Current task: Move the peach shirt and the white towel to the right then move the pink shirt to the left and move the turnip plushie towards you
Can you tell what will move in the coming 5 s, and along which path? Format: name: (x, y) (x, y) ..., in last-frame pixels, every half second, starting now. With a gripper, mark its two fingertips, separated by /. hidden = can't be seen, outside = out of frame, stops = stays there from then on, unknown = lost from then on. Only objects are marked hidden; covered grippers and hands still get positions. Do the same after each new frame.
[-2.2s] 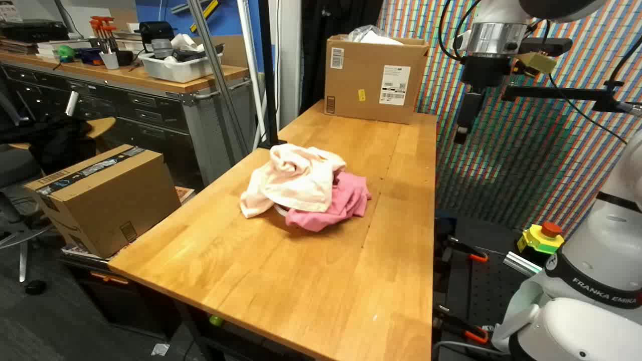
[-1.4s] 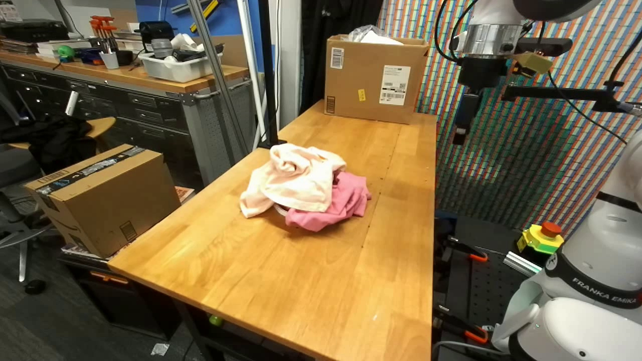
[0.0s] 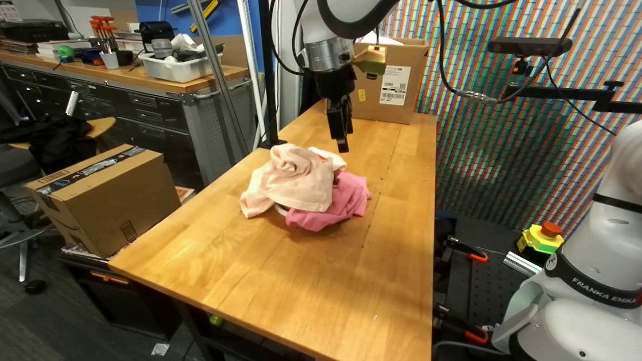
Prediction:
peach shirt: (292, 179) (292, 179) (291, 180) (291, 180) (293, 180) (295, 175) (296, 157) (299, 125) (329, 103) (379, 85) (405, 81)
gripper: (350, 132)/(346, 149) (317, 143)/(314, 161) (295, 153)/(294, 174) (294, 158)/(293, 176) (296, 167)/(296, 173) (300, 163)/(300, 166) (295, 129)/(295, 132) (296, 94)/(296, 96) (329, 66)/(328, 67) (394, 48)/(392, 50) (415, 49)/(413, 50)

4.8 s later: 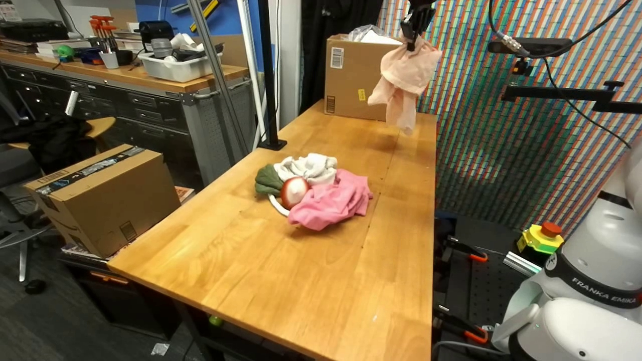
peach shirt: (406, 80) (404, 82) (401, 92) (395, 124) stops
gripper: (413, 48)/(411, 49) (413, 50)/(410, 51) (416, 53)/(409, 56) (416, 51)/(397, 59) (390, 74)/(371, 84) (357, 118)/(345, 131) (334, 150)/(327, 166) (316, 154)/(310, 171) (314, 157)/(308, 173) (317, 158)/(312, 173) (321, 166)/(319, 172)

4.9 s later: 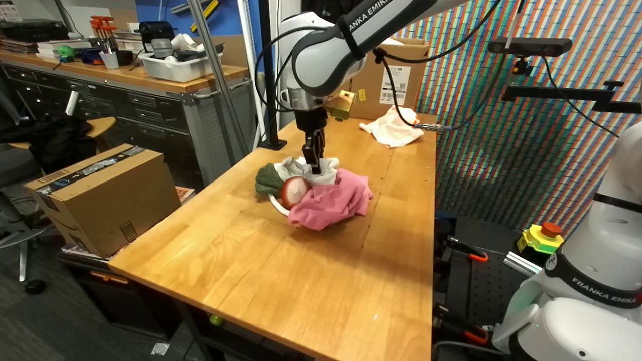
white towel: (309, 170) (309, 169) (303, 150) (293, 129) (297, 114) (304, 114) (310, 116) (316, 118) (317, 122) stops
gripper: (320, 165)/(317, 173) (320, 164)/(320, 166) (309, 127)/(308, 129) (303, 94)/(301, 96) (304, 74)/(302, 76) (310, 62)/(307, 64) (319, 60)/(316, 61) (325, 66)/(314, 71) (320, 79)/(297, 92) (323, 102)/(301, 118) (338, 124)/(321, 139)

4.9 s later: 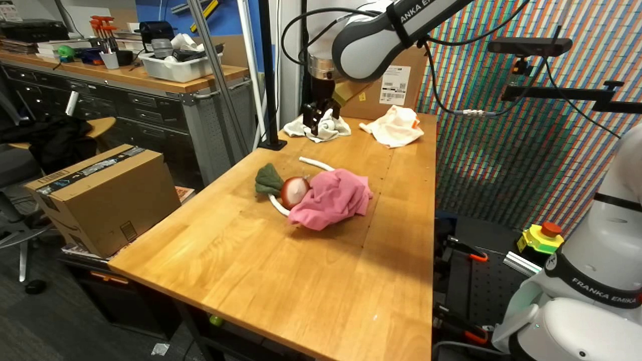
pink shirt: (332, 201) (332, 201) (332, 201) (332, 201) (332, 201) (331, 200) (330, 200) (329, 200) (327, 188) (341, 189) (351, 205)
gripper: (335, 117)/(315, 133) (346, 141)/(334, 156) (350, 159)/(346, 173) (339, 168)/(336, 186) (329, 177)/(330, 198) (327, 183)/(329, 205) (327, 191)/(328, 203) (327, 194)/(327, 195) (328, 175)/(328, 177) (343, 176)/(343, 177) (355, 187)/(356, 188)

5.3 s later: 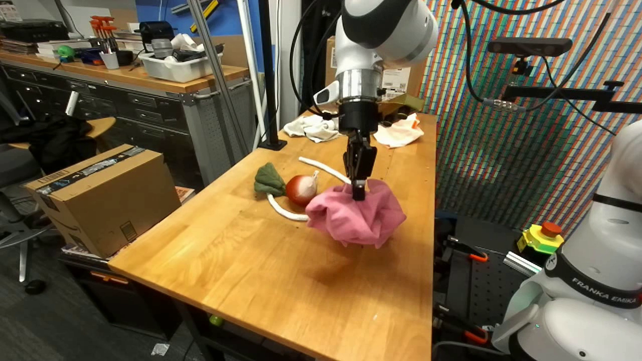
pink shirt: (356, 214) (356, 236) (352, 246) (358, 258) (363, 270) stops
gripper: (358, 198)/(359, 199) (358, 220)/(360, 220) (351, 228)/(353, 229) (362, 247)/(363, 249) (369, 253)/(371, 254) (364, 244)/(374, 254) (344, 196)/(360, 218) (326, 158)/(333, 182) (311, 154)/(314, 177) (295, 157)/(295, 180) (293, 168)/(289, 187)

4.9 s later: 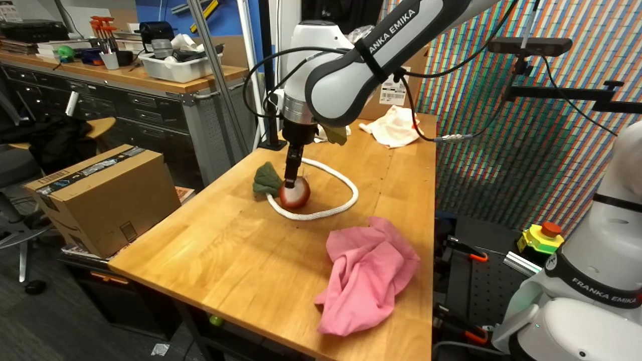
turnip plushie: (283, 187) (285, 186) (287, 186) (287, 187) (286, 186) (285, 181) (297, 155) (324, 120) (355, 102) (377, 110) (391, 127)
gripper: (293, 165)/(289, 186) (296, 174)/(289, 191) (299, 173)/(293, 191) (304, 180)/(298, 197) (302, 187)/(300, 195) (300, 184)/(299, 187) (302, 145)/(301, 148) (330, 108)/(328, 110) (365, 87)/(364, 88) (386, 97)/(385, 99) (398, 116)/(397, 118)

